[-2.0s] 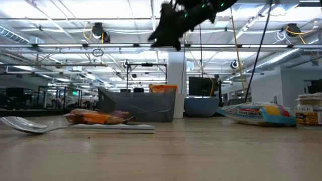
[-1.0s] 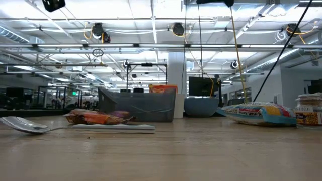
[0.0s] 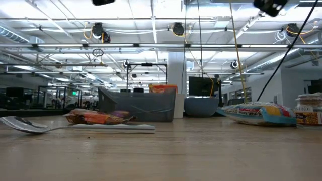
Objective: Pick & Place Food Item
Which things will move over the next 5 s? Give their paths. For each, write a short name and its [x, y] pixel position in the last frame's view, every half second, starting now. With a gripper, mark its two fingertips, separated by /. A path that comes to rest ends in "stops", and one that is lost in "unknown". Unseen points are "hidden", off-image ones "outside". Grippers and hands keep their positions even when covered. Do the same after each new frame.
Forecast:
robot's right gripper: outside outside outside outside outside outside outside outside outside outside [257, 16]/[257, 16]

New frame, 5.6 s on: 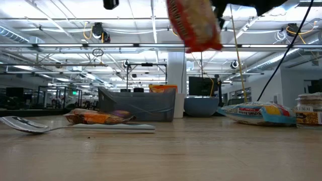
red and yellow ramen packet: [193, 19] [175, 14] [166, 14] [164, 12] [164, 11] [162, 10] [162, 8] [162, 5] [161, 3] [158, 3] [156, 3]

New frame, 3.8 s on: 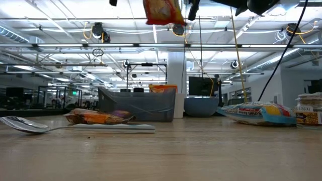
red and yellow ramen packet: [162, 3] [159, 3] [157, 3] [155, 3] [155, 2] [157, 6] [159, 11] [162, 13] [155, 23] [147, 29] [155, 42]
robot's right gripper: outside outside outside outside outside outside outside outside [158, 6]/[158, 6] [150, 13]/[150, 13] [157, 27]/[157, 27]

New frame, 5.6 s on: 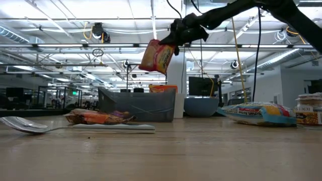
red and yellow ramen packet: [157, 56] [165, 71] [167, 83] [164, 91] [163, 97] [163, 98] stops
robot's left gripper: outside outside outside outside [118, 3]/outside [118, 3]/outside [117, 3]/outside [112, 6]/outside [83, 6]/outside outside [71, 12]/outside
robot's right gripper: [159, 42]/[159, 42] [164, 56]/[164, 56] [165, 68]/[165, 68] [160, 77]/[160, 77] [160, 83]/[160, 83] [158, 81]/[158, 82] [159, 80]/[160, 81] [162, 45]/[164, 49] outside/[148, 10] outside/[123, 4] outside/[124, 14]

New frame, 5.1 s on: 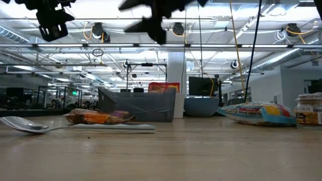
orange snack packet: [98, 117] [98, 117] [98, 117] [98, 117] [98, 117] [98, 117] [98, 117] [98, 117] [93, 117] [111, 87] [129, 57]
robot's left gripper: [73, 19]/outside [75, 30]/[72, 11] [77, 40]/[77, 24] [79, 56]/[80, 42] [79, 65]/[81, 52] [81, 64]/[83, 50] [80, 64]/[82, 51] [81, 64]/[82, 51] [78, 66]/[79, 54] [76, 66]/[76, 53] [96, 32]/[94, 16]
robot's right gripper: [121, 6]/[126, 27] [128, 39]/[134, 60] [141, 72]/[153, 89] [134, 79]/[146, 96] [116, 90]/[131, 108] [125, 101]/[141, 116] [122, 111]/[138, 126] [127, 117]/[134, 124] [128, 120]/[128, 120] [122, 95]/[122, 95] [140, 39]/[140, 39]

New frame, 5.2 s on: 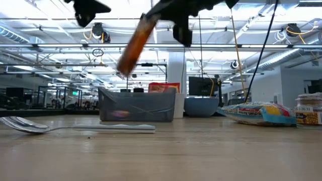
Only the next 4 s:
orange snack packet: [137, 45] [165, 8] [188, 0] [185, 2] [180, 3] [176, 3] [172, 1] [165, 1] [148, 0]
robot's left gripper: [111, 11]/outside outside outside outside outside outside outside outside outside
robot's right gripper: [148, 17]/[148, 17] outside outside outside outside outside outside outside outside

